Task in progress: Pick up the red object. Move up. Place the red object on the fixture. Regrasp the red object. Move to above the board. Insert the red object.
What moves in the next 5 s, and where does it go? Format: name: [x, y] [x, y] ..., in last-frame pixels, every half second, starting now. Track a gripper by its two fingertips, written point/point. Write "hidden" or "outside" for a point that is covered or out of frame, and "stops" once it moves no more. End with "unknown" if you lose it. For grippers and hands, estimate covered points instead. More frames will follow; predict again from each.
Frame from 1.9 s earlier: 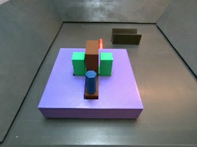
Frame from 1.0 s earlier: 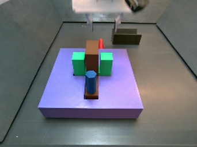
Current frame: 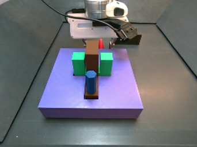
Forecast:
red peg: [101, 45] [101, 45] [100, 45] [99, 45] [100, 45] [99, 44] [100, 38] [105, 30] [113, 25] [120, 21] [125, 22]
gripper: [109, 51]/[89, 52] [109, 53]/[89, 54] [109, 52]/[89, 53] [105, 53]/[96, 53] [104, 53]/[95, 53] [103, 52]/[94, 52] [104, 41]/[94, 41] [110, 34]/[101, 34] [118, 27]/[109, 28] [126, 21]/[117, 22] [135, 15]/[125, 17]

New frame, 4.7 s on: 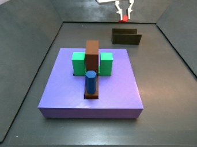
red peg: [123, 20] [126, 23] [127, 26] [127, 29] [127, 31] stops
gripper: [130, 18]/[121, 20] [138, 16]/[128, 18] [133, 24]/[125, 26] [133, 27]/[124, 28] [133, 28]/[124, 30] [133, 29]/[124, 31] [140, 24]/[120, 27] [146, 14]/[125, 20] [144, 14]/[123, 20] [140, 15]/[119, 19] [137, 15]/[117, 16]

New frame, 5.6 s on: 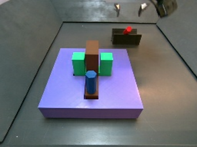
gripper: [138, 14]/[118, 15] [139, 17]/[118, 18] [140, 25]/[120, 28] [139, 30]/[120, 33] [139, 31]/[120, 33] [133, 31]/[124, 33] [132, 31]/[123, 32] [133, 29]/[124, 30] [139, 6]/[129, 8] outside outside

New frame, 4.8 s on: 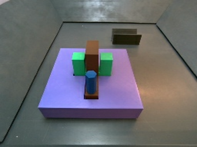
red peg: hidden hidden hidden hidden hidden [100, 21] [96, 34] [93, 37] [93, 40] [94, 44] [94, 45]
gripper: outside outside outside outside outside [108, 15]/[94, 14] [104, 28]/[90, 28] [99, 31]/[86, 30] [100, 38]/[87, 37] [101, 42]/[88, 41] [101, 40]/[89, 40]

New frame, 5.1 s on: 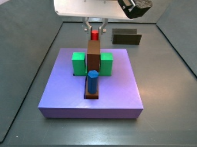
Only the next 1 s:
red peg: [94, 45] [94, 46] [92, 49]
gripper: [101, 41]/[89, 40] [101, 42]/[88, 41] [98, 45]/[85, 44]

